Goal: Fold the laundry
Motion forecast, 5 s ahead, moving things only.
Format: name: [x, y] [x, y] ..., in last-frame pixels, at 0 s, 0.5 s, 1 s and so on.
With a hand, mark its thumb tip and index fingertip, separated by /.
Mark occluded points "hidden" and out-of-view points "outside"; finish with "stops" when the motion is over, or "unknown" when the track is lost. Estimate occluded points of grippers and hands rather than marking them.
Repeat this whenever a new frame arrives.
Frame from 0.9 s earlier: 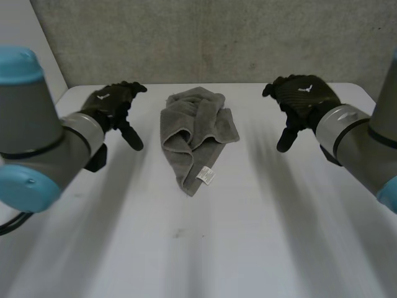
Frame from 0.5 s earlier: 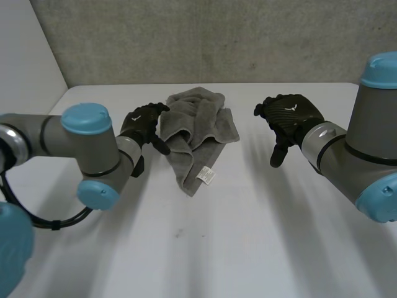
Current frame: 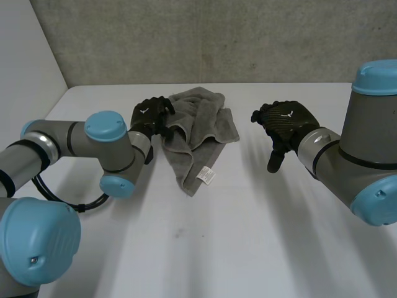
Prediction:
gray towel: [196, 133] [197, 124] [193, 150] [189, 164] [185, 169] [184, 172] [186, 172] [199, 175] [214, 178] [230, 181] [230, 181]
left robot hand: [171, 136]/[173, 113] [172, 84]/[175, 70] [190, 86]/[198, 69] [187, 95]/[196, 77] [170, 109]/[178, 92] [162, 119]/[169, 102] [159, 126]/[167, 110] [157, 150]/[162, 128] [156, 178]/[156, 147] [154, 206]/[150, 167] [165, 218]/[160, 187]
right robot hand: [272, 170]/[252, 120] [275, 155]/[267, 104] [240, 170]/[230, 129] [226, 189]/[217, 148] [226, 209]/[219, 162] [232, 195]/[228, 157] [241, 158]/[240, 139] [269, 147]/[266, 133] [301, 143]/[296, 130] [334, 139]/[326, 127] [334, 138]/[326, 126]

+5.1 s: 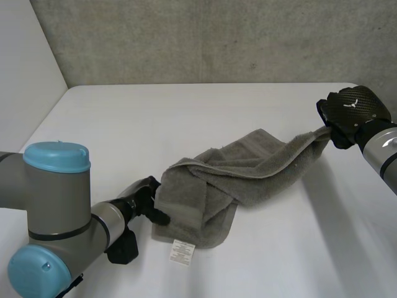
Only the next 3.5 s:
gray towel: [230, 181] [233, 121] [235, 65] [233, 135] [228, 201] [223, 85] [208, 75] [211, 161]
left robot hand: [167, 221]/[163, 191] [160, 199]/[161, 185] outside outside [98, 185]/[108, 174] [97, 41]/[104, 28] [102, 115]/[109, 101] [104, 205]/[112, 194]
right robot hand: [334, 138]/[326, 126] [333, 135]/[324, 123] outside outside [368, 166]/[358, 157] [351, 37]/[343, 25] [321, 101]/[310, 88] [332, 176]/[322, 167]

